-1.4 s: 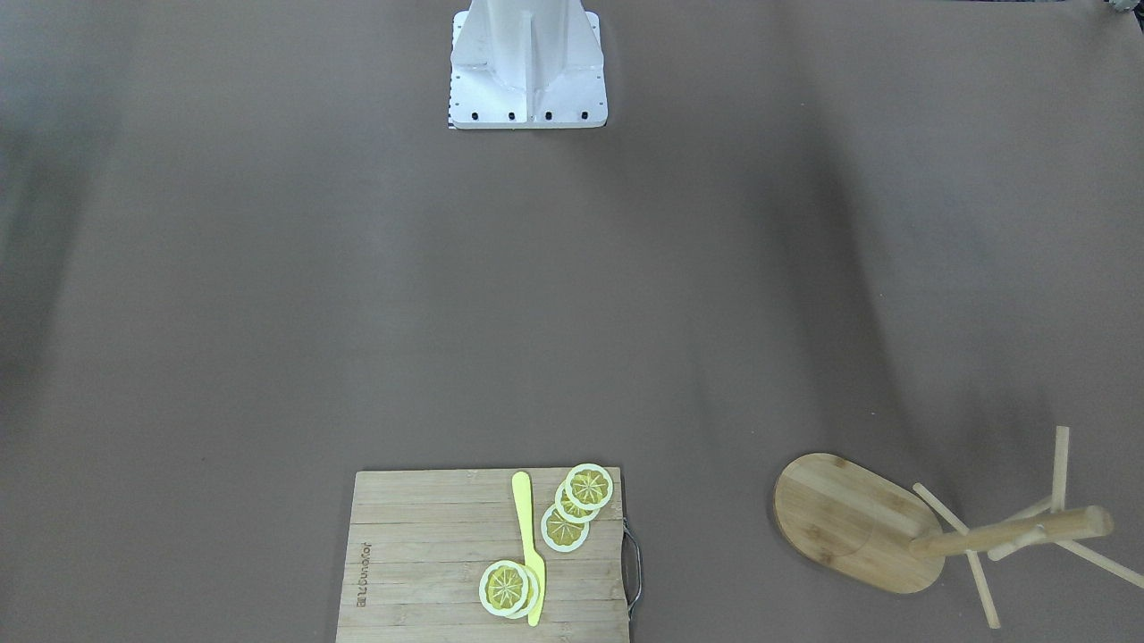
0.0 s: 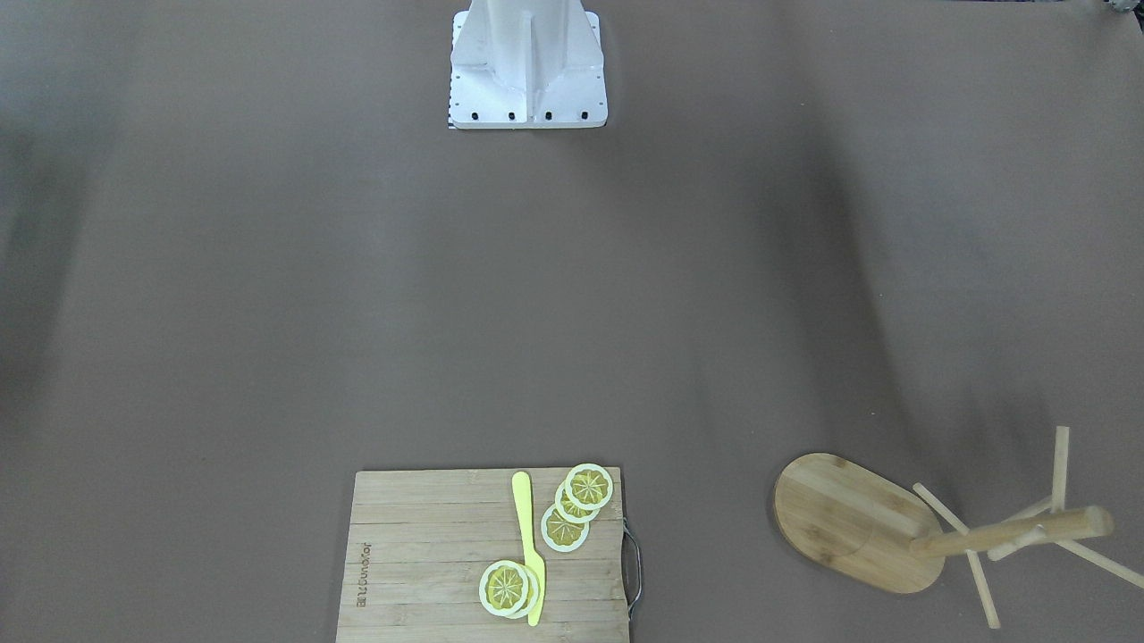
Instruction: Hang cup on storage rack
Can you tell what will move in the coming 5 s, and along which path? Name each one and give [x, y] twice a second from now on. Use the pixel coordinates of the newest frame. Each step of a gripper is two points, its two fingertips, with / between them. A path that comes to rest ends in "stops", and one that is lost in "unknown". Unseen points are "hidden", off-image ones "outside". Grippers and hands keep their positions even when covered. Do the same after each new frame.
blue mug: hidden hidden hidden hidden hidden hidden hidden hidden hidden [78, 363] [253, 328]
robot's right gripper: outside outside outside outside outside outside outside outside outside [3, 347]/outside [236, 313]/[233, 312]

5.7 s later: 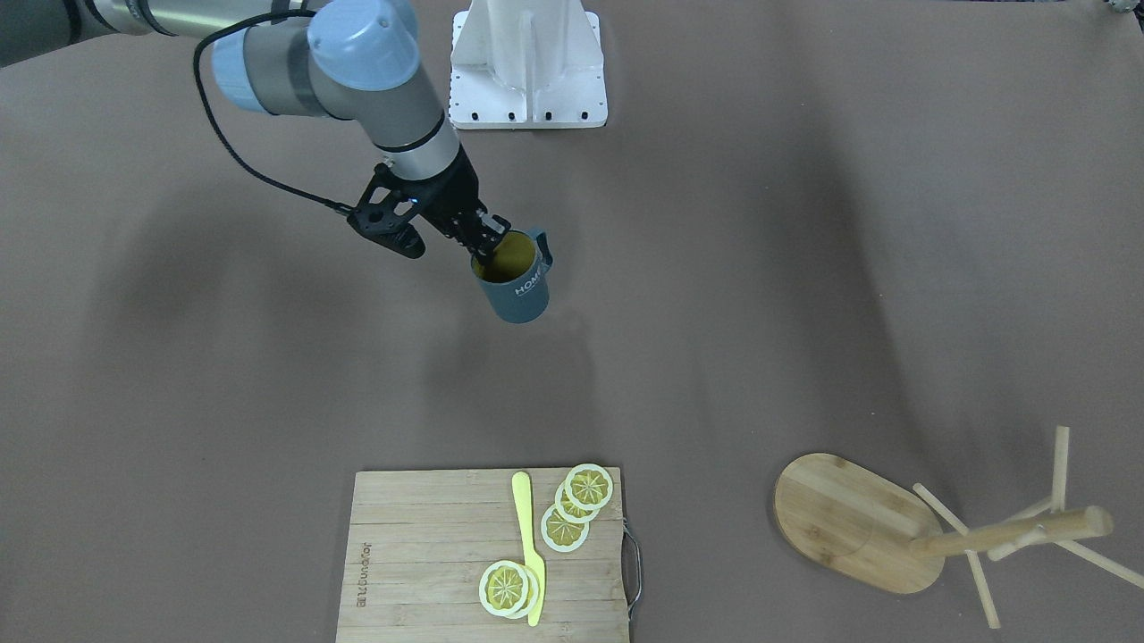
blue mug: [513, 277] [531, 265] [549, 254] [549, 258] stops
robot's left gripper: outside outside outside outside outside [1137, 269]/[1083, 248] [980, 258]/[925, 223] [823, 261]/[773, 218] [738, 273]/[691, 231] [675, 275]/[629, 235] [629, 251]/[587, 214]
robot's right gripper: [481, 263]/[479, 262] [513, 249]/[511, 248] [520, 239]/[517, 238] [528, 242]/[515, 235] [534, 226]/[497, 208] [446, 218]/[389, 195] [343, 250]/[279, 230] [265, 269]/[196, 252] [184, 299]/[107, 289] [78, 325]/outside [2, 337]/outside

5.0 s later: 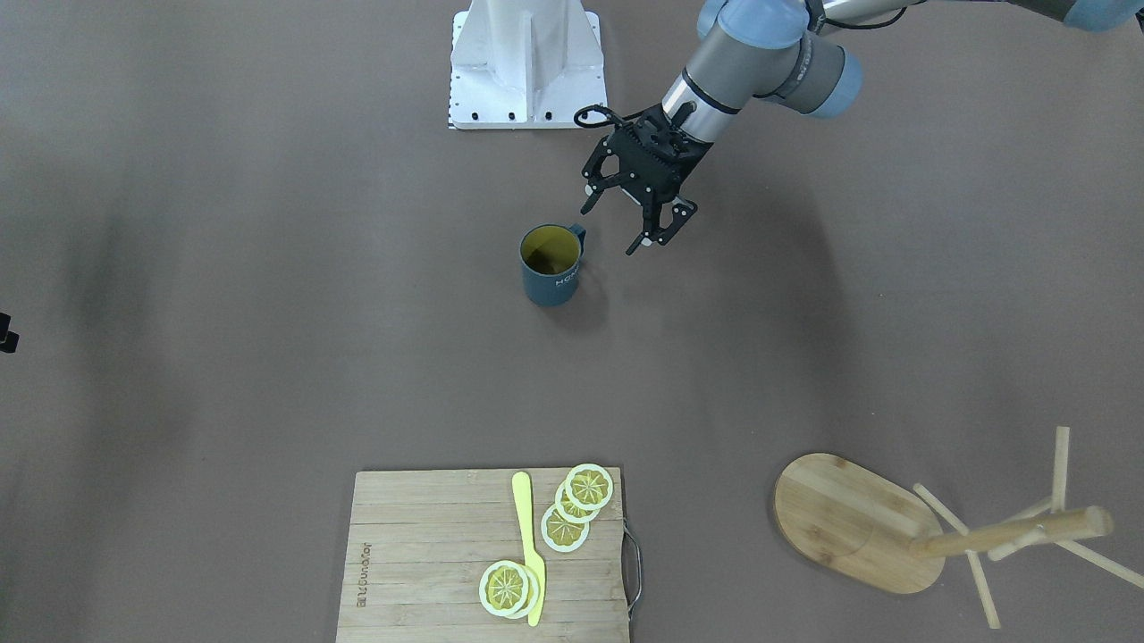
robot's left gripper: [627, 250]/[586, 213] [606, 236]/[569, 202] [601, 239]/[568, 208] [593, 242]/[563, 212] [590, 254]/[559, 224] [589, 249]/[557, 220] [589, 237]/[558, 209] [587, 241]/[556, 214] [584, 241]/[558, 218] [577, 237]/[560, 222] [568, 224]/[558, 215]

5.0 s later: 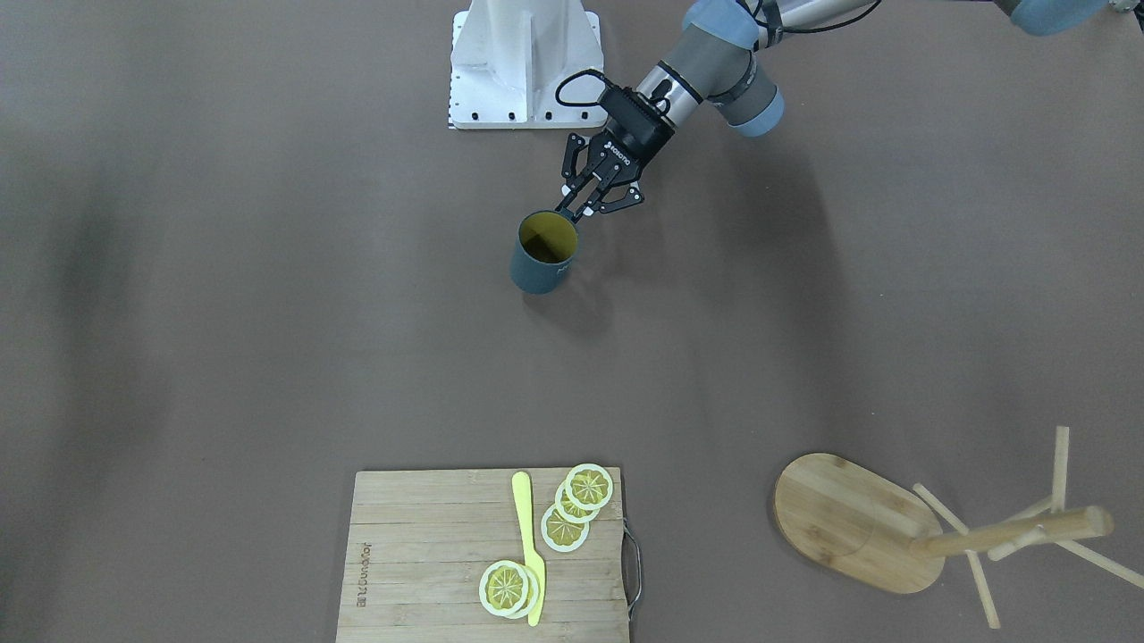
blue mug: [545, 252] [559, 267] [609, 307] [665, 350] [716, 391] [754, 422] [792, 453] [846, 491] [907, 533] [952, 564] [969, 564]
robot's left gripper: [568, 223]/[558, 214] [579, 232]/[568, 221] [629, 280]/[618, 269] [686, 319]/[674, 309] [730, 340]/[721, 330] [765, 357]/[760, 349] [797, 393]/[798, 388] [842, 421]/[850, 419] [915, 466]/[930, 466] [948, 499]/[968, 502] [968, 503]/[990, 508]

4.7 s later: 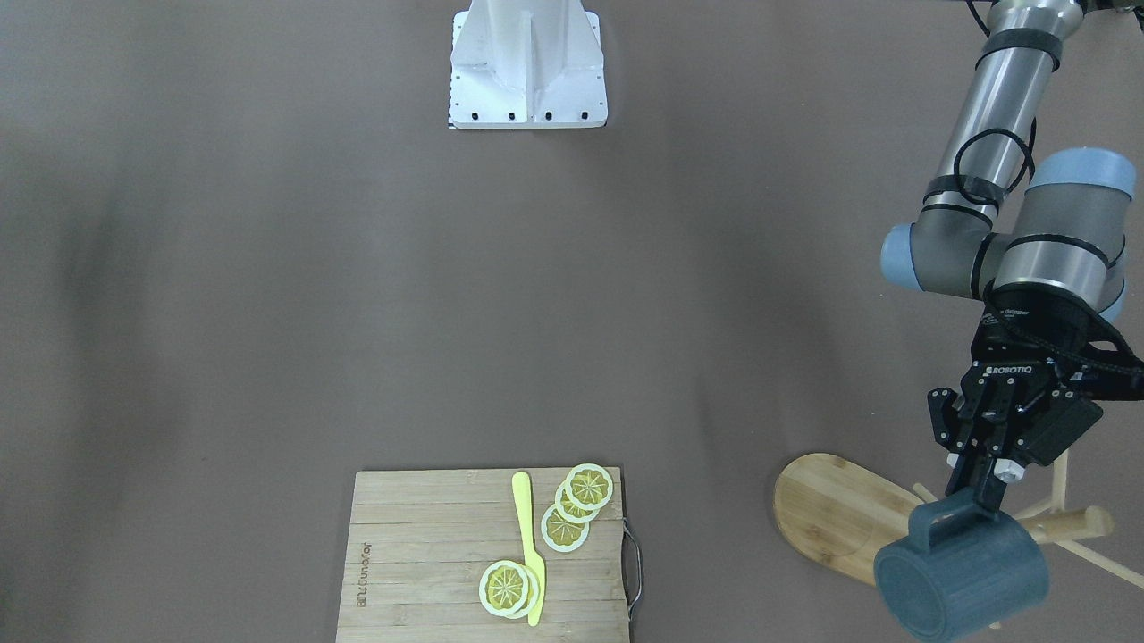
blue mug: [962, 570] [975, 558] stops
robot's left gripper: [958, 504]/[979, 508] [978, 496]/[1000, 501] [991, 483]/[1014, 488] [996, 471]/[1020, 477] [994, 471]/[1018, 476] [969, 461]/[1038, 477] [954, 435]/[1061, 457] [972, 394]/[1074, 395] [1000, 400]/[1062, 366] [1090, 404]/[1079, 358] outside/[1108, 383]

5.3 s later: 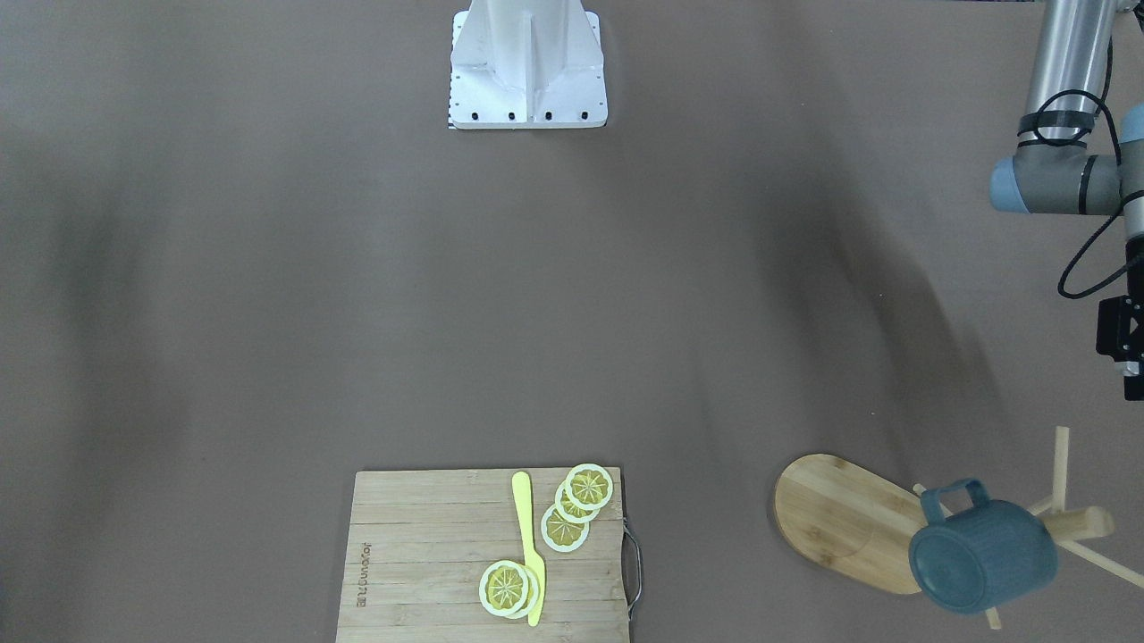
robot's left gripper: outside/[1142, 404] outside outside outside outside/[1139, 310] outside/[1141, 297] outside/[1129, 282] outside/[1128, 271] outside/[1119, 253] outside/[1110, 246] outside/[1110, 246]

